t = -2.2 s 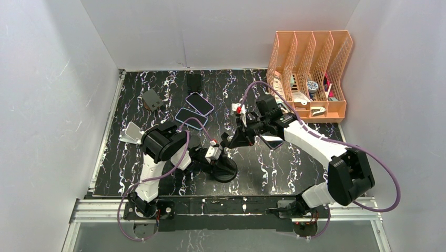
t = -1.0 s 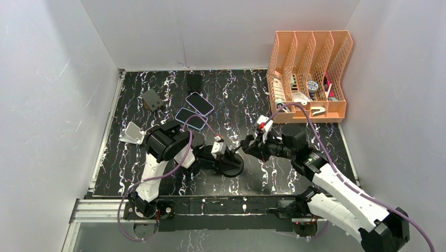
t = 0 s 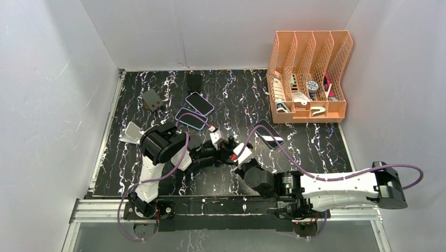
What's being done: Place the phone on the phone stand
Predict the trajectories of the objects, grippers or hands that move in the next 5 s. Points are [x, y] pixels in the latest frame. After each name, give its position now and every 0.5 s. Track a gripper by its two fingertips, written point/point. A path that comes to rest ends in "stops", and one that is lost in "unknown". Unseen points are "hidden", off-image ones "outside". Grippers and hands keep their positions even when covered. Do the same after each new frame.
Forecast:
robot's left gripper: [235, 147]/[236, 150] [228, 136]/[230, 139] [230, 139]/[231, 142] [231, 142]/[232, 145] stops
robot's right gripper: [236, 160]/[236, 160] [232, 160]/[248, 148] [255, 150]/[272, 137] [229, 142]/[242, 125] [243, 116]/[258, 103] [239, 132]/[246, 124] [241, 137]/[247, 130] [242, 138]/[245, 134] [243, 137]/[244, 136] [242, 143]/[243, 142] [241, 145]/[241, 146]

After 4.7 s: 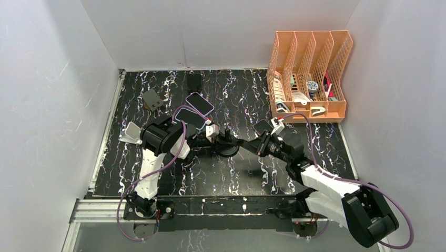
robot's right gripper: [242, 145]/[243, 145] [241, 146]/[242, 147] [242, 148]/[243, 149] [241, 149]/[241, 150] [242, 151]/[242, 152] [240, 155]/[240, 156] [236, 153]/[237, 153] [251, 148]/[258, 149] [245, 144]/[253, 146] [247, 152]/[251, 152] [243, 157]/[246, 156]

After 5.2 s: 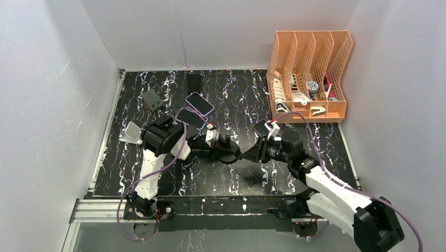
robot's right gripper: [241, 155]/[244, 155] [240, 154]/[241, 154] [238, 157]/[239, 157] [235, 161]/[235, 161] [234, 162]/[235, 162] [234, 163]/[235, 163] [239, 156]/[249, 153] [233, 146]/[239, 144] [231, 148]/[235, 148] [234, 154]/[237, 155] [233, 157]/[238, 159]

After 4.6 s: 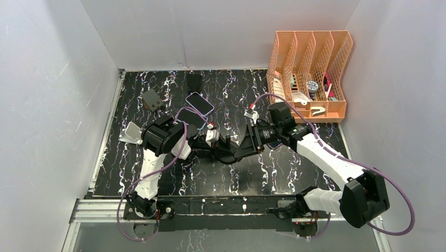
robot's right gripper: [234, 155]/[237, 156] [233, 156]/[237, 158] [230, 152]/[234, 154] [230, 152]/[232, 154] [230, 151]/[231, 152] [230, 151]/[230, 151] [227, 147]/[227, 147] [228, 144]/[237, 146] [260, 134]/[278, 133] [265, 141]/[282, 138] [264, 138]/[280, 132]

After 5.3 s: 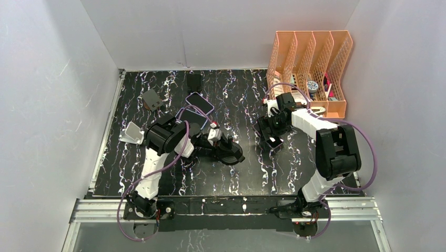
black round-base phone stand: [231, 152] [227, 154] [224, 156] [223, 156] [221, 154] stops
black phone with pale edge: [268, 134] [268, 134] [268, 134] [266, 135] [256, 133] [242, 122] [231, 106] [223, 101] [217, 101] [215, 95] [216, 93]
robot's left gripper: [236, 152]/[236, 155] [238, 143]/[233, 159] [228, 144]/[227, 161] [224, 142]/[226, 158] [209, 132]/[220, 146] [190, 128]/[205, 140] [192, 93]/[209, 98] [206, 94]/[220, 98] [215, 92]/[216, 92] [208, 78]/[208, 79] [220, 87]/[220, 88]
robot's right gripper: [262, 140]/[276, 135] [268, 137]/[284, 130] [263, 140]/[277, 134] [263, 142]/[274, 137] [249, 142]/[261, 136] [243, 133]/[254, 126] [231, 114]/[242, 106] [222, 109]/[232, 100] [216, 109]/[225, 99] [238, 98]/[244, 87] [229, 106]/[229, 97]

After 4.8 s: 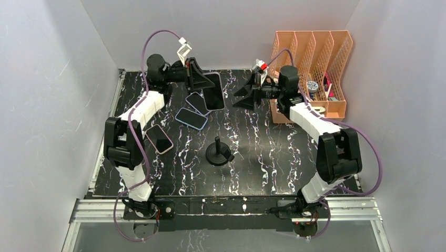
black round-base phone stand: [220, 152] [220, 152] [220, 152] [220, 152] [220, 152] [220, 152] [220, 151] [222, 146] [224, 142] [227, 141] [229, 140]
black phone with pale edge: [213, 91] [219, 97] [217, 96] [240, 119] [252, 137] [249, 148] [246, 154] [245, 149] [243, 145] [239, 140] [237, 136]
robot's left gripper: [215, 83]/[215, 84] [222, 88]/[222, 89] [223, 81]/[221, 90] [202, 104]/[212, 116] [200, 138]/[214, 150] [205, 140]/[218, 150] [216, 139]/[225, 149] [226, 138]/[227, 140] [227, 140]/[229, 142] [228, 138]/[229, 141] [231, 138]/[233, 140]
robot's right gripper: [233, 104]/[234, 94] [223, 106]/[223, 97] [217, 101]/[218, 100] [248, 109]/[249, 108] [252, 147]/[252, 146] [252, 153]/[252, 153] [243, 159]/[243, 160] [240, 157]/[240, 157] [241, 147]/[242, 147] [236, 142]/[236, 142] [234, 140]/[234, 140]

